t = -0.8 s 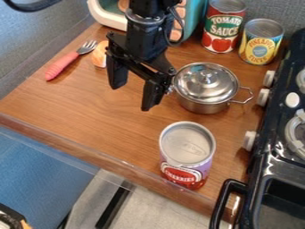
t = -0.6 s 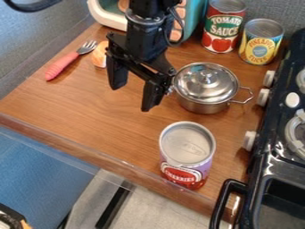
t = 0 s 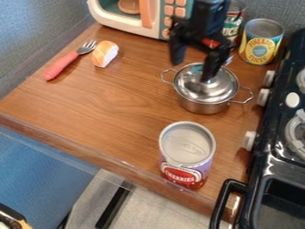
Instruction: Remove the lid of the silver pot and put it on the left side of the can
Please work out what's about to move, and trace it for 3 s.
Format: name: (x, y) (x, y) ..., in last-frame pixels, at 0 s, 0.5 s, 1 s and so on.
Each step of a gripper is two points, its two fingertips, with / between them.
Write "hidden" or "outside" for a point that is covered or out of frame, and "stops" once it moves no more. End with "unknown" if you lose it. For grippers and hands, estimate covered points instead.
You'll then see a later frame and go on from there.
silver pot lid: (206, 83) (206, 83) (205, 83) (201, 82) (165, 78) (134, 100) (124, 130)
silver pot: (206, 88) (206, 88) (206, 88) (201, 88) (198, 88) stops
black robot gripper: (177, 64)/(204, 81) (190, 60)/(215, 74) (194, 70)/(210, 79) (194, 78)/(203, 83) (159, 71)/(170, 77) (127, 93)/(138, 99) (116, 121)/(128, 129)

